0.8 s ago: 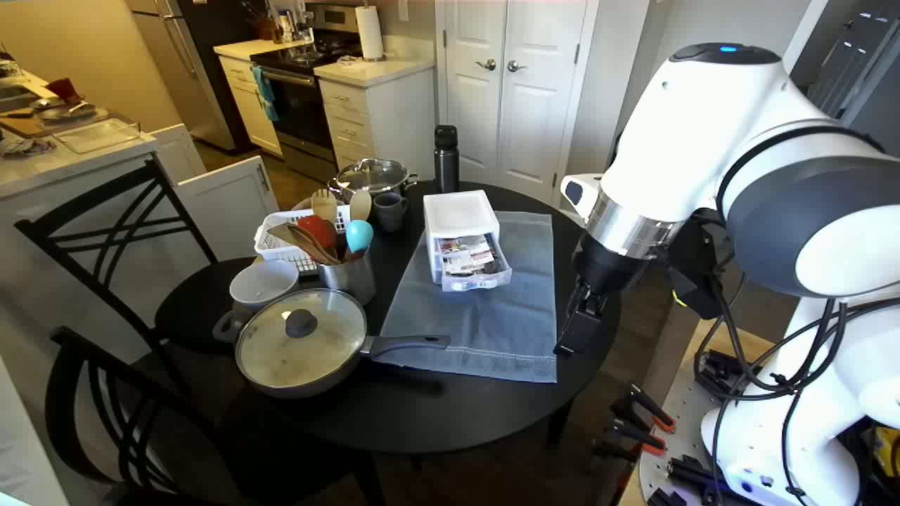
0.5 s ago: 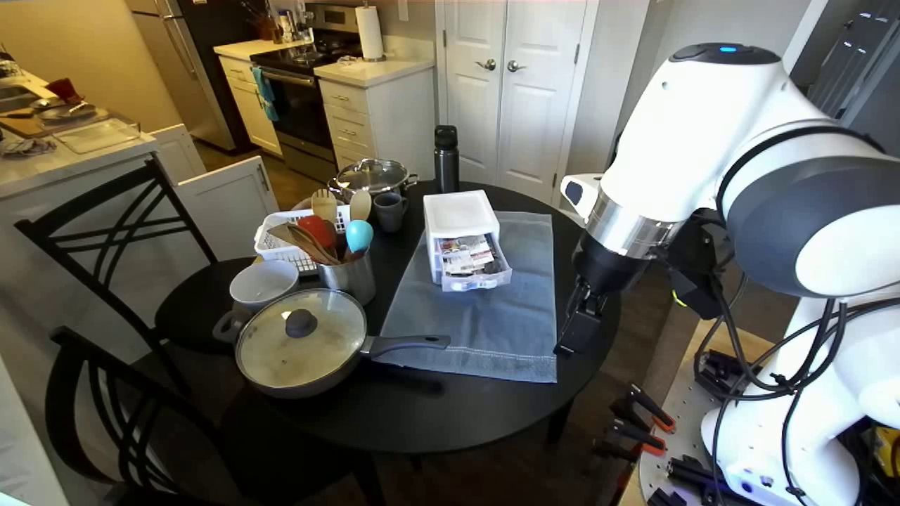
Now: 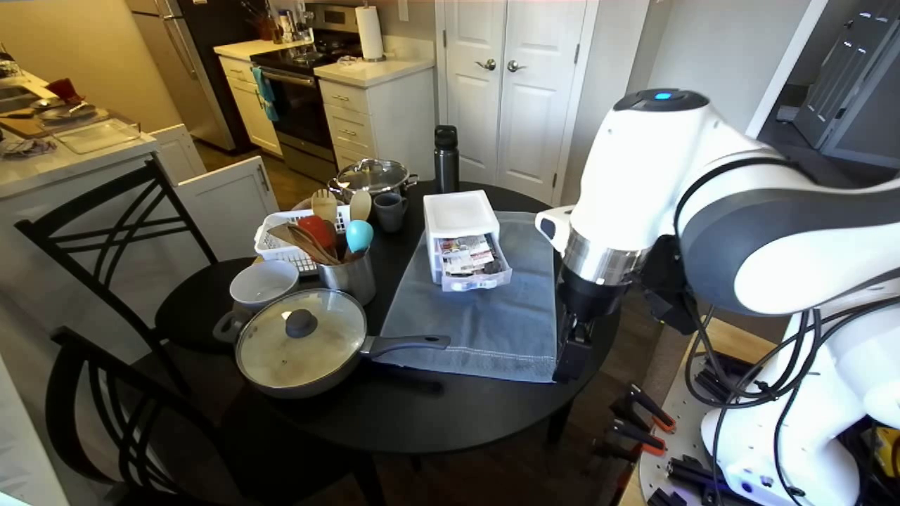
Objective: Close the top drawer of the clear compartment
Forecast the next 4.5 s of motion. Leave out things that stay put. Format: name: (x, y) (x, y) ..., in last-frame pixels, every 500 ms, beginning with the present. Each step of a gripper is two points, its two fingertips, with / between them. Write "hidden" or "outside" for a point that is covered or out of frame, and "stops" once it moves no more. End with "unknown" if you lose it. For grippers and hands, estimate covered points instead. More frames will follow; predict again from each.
clear plastic top drawer: (471, 261) (471, 261) (471, 261) (471, 261) (471, 261) (470, 259) (467, 248) (464, 239) stops
black robot gripper: (560, 382)/(565, 377) (516, 372)/(521, 367) (489, 357)/(495, 354) (478, 329)/(484, 327) (471, 305)/(477, 303) (476, 288)/(481, 287) (477, 273)/(483, 272) (475, 264)/(481, 263) (472, 261)/(478, 259) (462, 271)/(468, 269)

